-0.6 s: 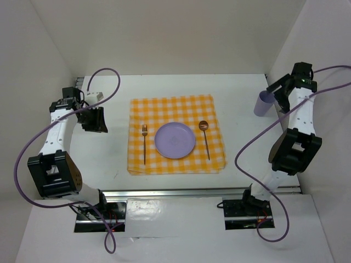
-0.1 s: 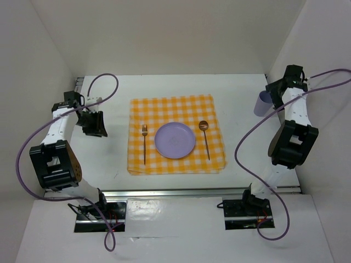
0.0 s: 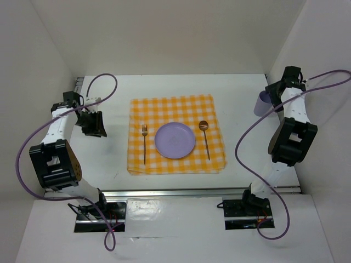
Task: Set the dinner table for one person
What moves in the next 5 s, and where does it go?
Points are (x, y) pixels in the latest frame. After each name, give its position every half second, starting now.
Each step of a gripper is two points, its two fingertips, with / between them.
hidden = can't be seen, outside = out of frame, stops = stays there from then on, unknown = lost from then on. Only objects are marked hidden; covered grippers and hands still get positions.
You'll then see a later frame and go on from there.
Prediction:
purple cup: (264, 104) (255, 88) (246, 73) (201, 96) (198, 103) (199, 105) stops
robot's left gripper: (102, 136)/(106, 135) (102, 136)/(106, 135) (102, 136)/(106, 135) (102, 137)/(106, 136) (102, 138)/(106, 137) (102, 137)/(106, 137) (102, 138)/(106, 137) (94, 139)/(99, 139) (77, 150)/(82, 151) (75, 164)/(81, 165) (75, 167)/(80, 167)
robot's right gripper: (268, 95)/(274, 109) (268, 103)/(268, 105) (254, 77)/(255, 77) (208, 96)/(208, 96) (207, 101)/(208, 101) (203, 101)/(209, 102) (197, 89)/(214, 92) (239, 116)/(257, 126) (229, 140)/(244, 152) (229, 144)/(244, 156) (229, 146)/(244, 158)

